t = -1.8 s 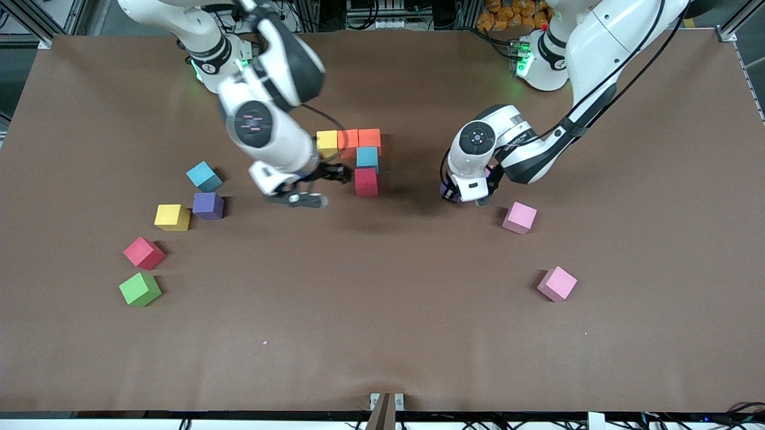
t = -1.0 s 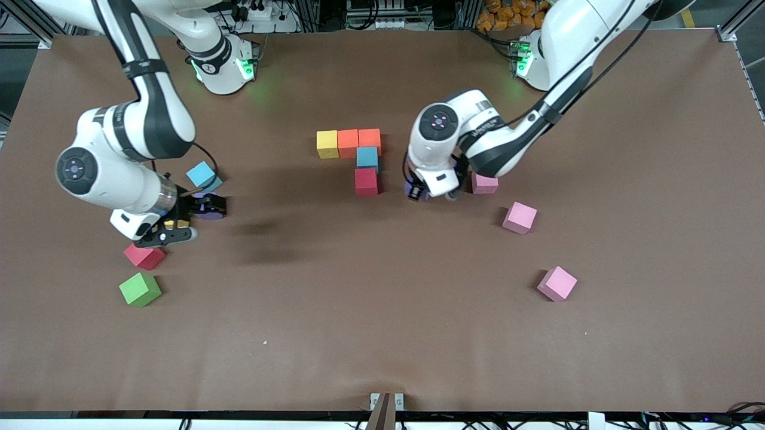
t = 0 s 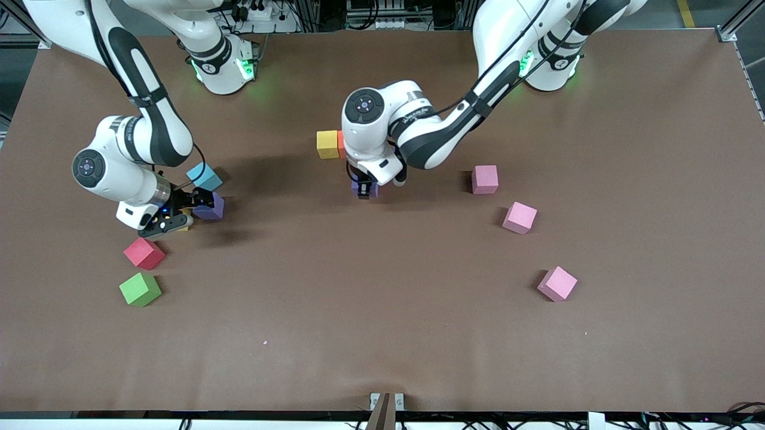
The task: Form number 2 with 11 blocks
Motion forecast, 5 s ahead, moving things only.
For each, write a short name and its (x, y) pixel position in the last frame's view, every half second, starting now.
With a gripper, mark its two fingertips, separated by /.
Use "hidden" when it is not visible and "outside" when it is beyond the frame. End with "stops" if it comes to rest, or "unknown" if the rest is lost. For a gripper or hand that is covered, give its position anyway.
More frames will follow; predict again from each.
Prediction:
purple block: (366, 186) (353, 185) (341, 184) stops
purple block: (208, 205) (209, 206) (209, 207) (212, 206) (215, 206) (214, 207) (213, 209) (217, 210) (243, 211) (278, 210) (301, 202)
robot's left gripper: (365, 193)/(366, 175) (350, 191)/(351, 174) (340, 189)/(341, 172) (339, 189)/(340, 171) (342, 191)/(343, 174) (345, 193)/(345, 176) (345, 194)/(345, 178) (343, 198)/(344, 172) (349, 196)/(349, 167) (399, 226)/(396, 194) (475, 266)/(465, 232)
robot's right gripper: (183, 215)/(211, 205) (185, 211)/(214, 206) (189, 210)/(217, 207) (198, 210)/(223, 207) (206, 209)/(223, 207) (199, 209)/(217, 205) (197, 210)/(215, 207) (205, 213)/(223, 208) (234, 217)/(249, 204) (273, 217)/(282, 200) (300, 208)/(305, 191)

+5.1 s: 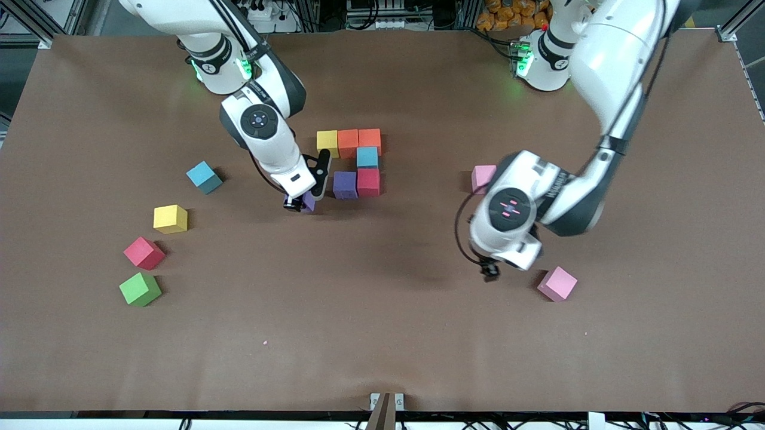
purple block: (305, 201) (313, 192) (317, 190) (320, 189) stops
robot's left gripper: (485, 271)/(475, 237) (533, 288)/(524, 253) (563, 292)/(550, 258) (578, 297)/(566, 262) (581, 298)/(582, 263) (577, 294)/(587, 262) (579, 293)/(593, 262) (584, 268)/(600, 236) (585, 236)/(603, 205) (611, 238)/(637, 212) (614, 234)/(647, 215)
robot's right gripper: (302, 207)/(306, 190) (316, 198)/(318, 181) (320, 197)/(321, 181) (324, 197)/(325, 180) (325, 198)/(327, 178) (325, 198)/(328, 170) (306, 198)/(310, 169) (237, 228)/(250, 198) (206, 214)/(208, 183) (169, 219)/(172, 188) (160, 226)/(165, 197)

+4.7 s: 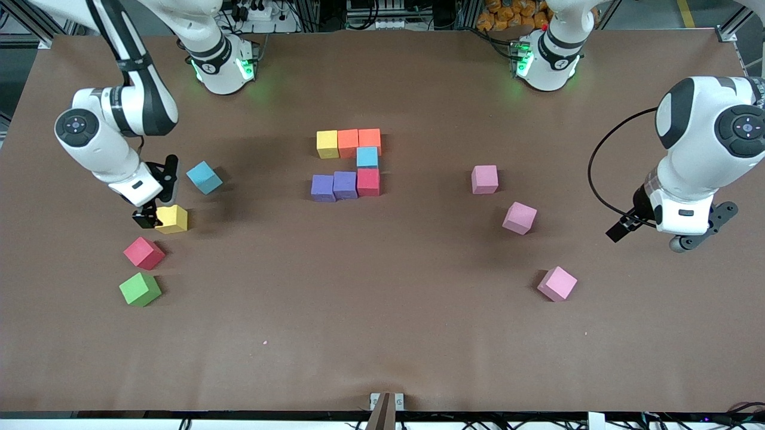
yellow block: (171, 217) (171, 217) (172, 217) (173, 217) (183, 224) (245, 220) (281, 219) (305, 218) (312, 215) (319, 212) (321, 210)
robot's left gripper: (613, 238)/(641, 214) (613, 230)/(648, 214) (606, 218)/(645, 208) (603, 213)/(644, 204) (598, 217)/(638, 208) (584, 226)/(622, 218) (577, 237)/(614, 230) (577, 240)/(613, 232) (578, 243)/(614, 236) (574, 244)/(609, 236) (565, 256)/(599, 247)
robot's right gripper: (159, 224)/(164, 194) (160, 227)/(165, 198) (160, 228)/(164, 200) (168, 229)/(171, 202) (177, 234)/(181, 217) (237, 229)/(247, 213) (262, 222)/(279, 213) (302, 219)/(321, 214) (309, 221)/(327, 218) (313, 217)/(331, 214) (316, 213)/(334, 211)

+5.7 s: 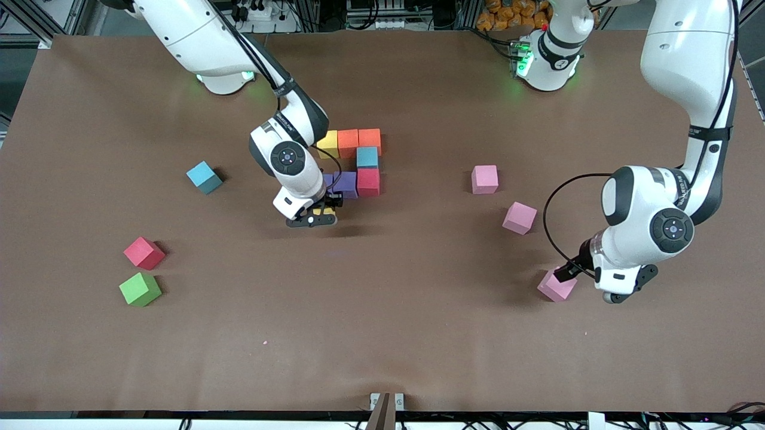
green block: (140, 289) (140, 289) (140, 289) (140, 289) (140, 289) (137, 296) (136, 297) (135, 297) (138, 299) (142, 301) (189, 288)
robot's left gripper: (559, 275)/(584, 255) (554, 286)/(573, 261) (553, 289)/(571, 263) (551, 290)/(568, 264) (551, 294)/(567, 268) (549, 296)/(565, 270) (550, 295)/(561, 277) (562, 300)/(572, 281) (572, 296)/(582, 276) (572, 298)/(577, 275) (553, 290)/(559, 267)
robot's right gripper: (315, 210)/(333, 208) (310, 209)/(338, 207) (259, 231)/(291, 227) (171, 261)/(205, 251) (130, 283)/(163, 270) (122, 296)/(154, 279) (110, 302)/(143, 283) (112, 302)/(142, 283) (123, 308)/(152, 289) (132, 307)/(150, 295) (178, 306)/(196, 295)

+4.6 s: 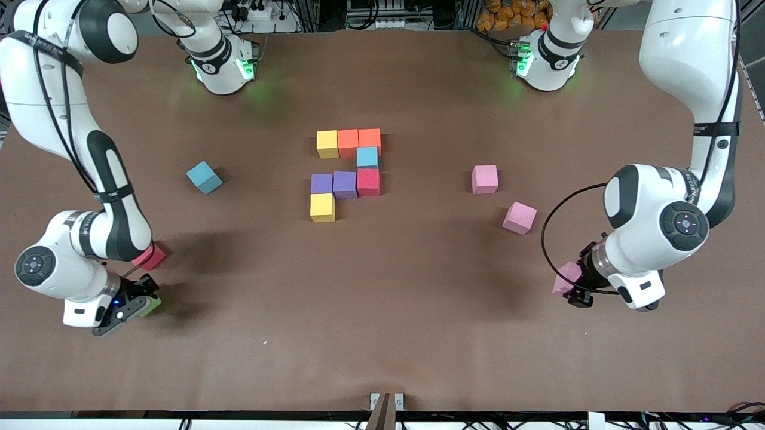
green block: (142, 301) (198, 286) (253, 271) (306, 256) (315, 245) (318, 239) stops
pink block: (570, 279) (558, 275) (546, 271) (534, 266) (514, 259) (509, 257) (504, 256) (501, 254) (494, 252) (487, 249) (484, 248)
robot's left gripper: (568, 297)/(573, 274) (553, 289)/(558, 267) (548, 288)/(553, 265) (533, 282)/(536, 258) (513, 275)/(516, 252) (510, 274)/(512, 250) (504, 271)/(506, 248) (501, 270)/(503, 247) (494, 267)/(496, 244) (486, 264)/(487, 241) (484, 263)/(485, 240)
robot's right gripper: (134, 310)/(152, 297) (191, 303)/(209, 293) (272, 276)/(290, 272) (297, 260)/(314, 260) (306, 248)/(324, 248) (310, 242)/(327, 242) (314, 237)/(331, 236) stops

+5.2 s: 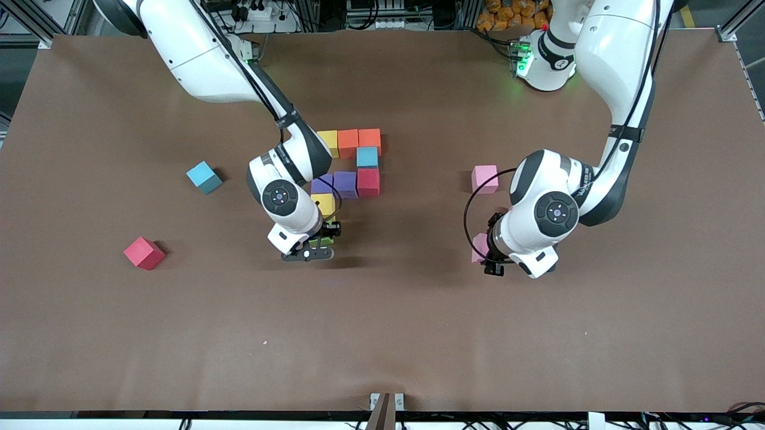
pink block: (484, 248) (484, 248) (484, 248) (483, 248) (478, 247) (451, 239) (415, 235) (392, 236) (378, 239) (369, 237) (363, 234)
robot's left gripper: (484, 263)/(485, 240) (484, 263)/(485, 240) (484, 263)/(486, 240) (485, 263)/(486, 240) (479, 261)/(479, 238) (452, 252)/(451, 229) (412, 243)/(411, 222) (390, 244)/(389, 224) (378, 248)/(376, 229) (367, 245)/(365, 226) (360, 241)/(359, 223)
robot's right gripper: (314, 238)/(331, 236) (313, 238)/(330, 237) (312, 238)/(332, 236) (300, 238)/(333, 236) (222, 229)/(260, 230) (124, 191)/(170, 189) (29, 170)/(81, 170) (30, 166)/(80, 165) (42, 174)/(90, 172) (42, 175)/(90, 173) (45, 185)/(93, 183)

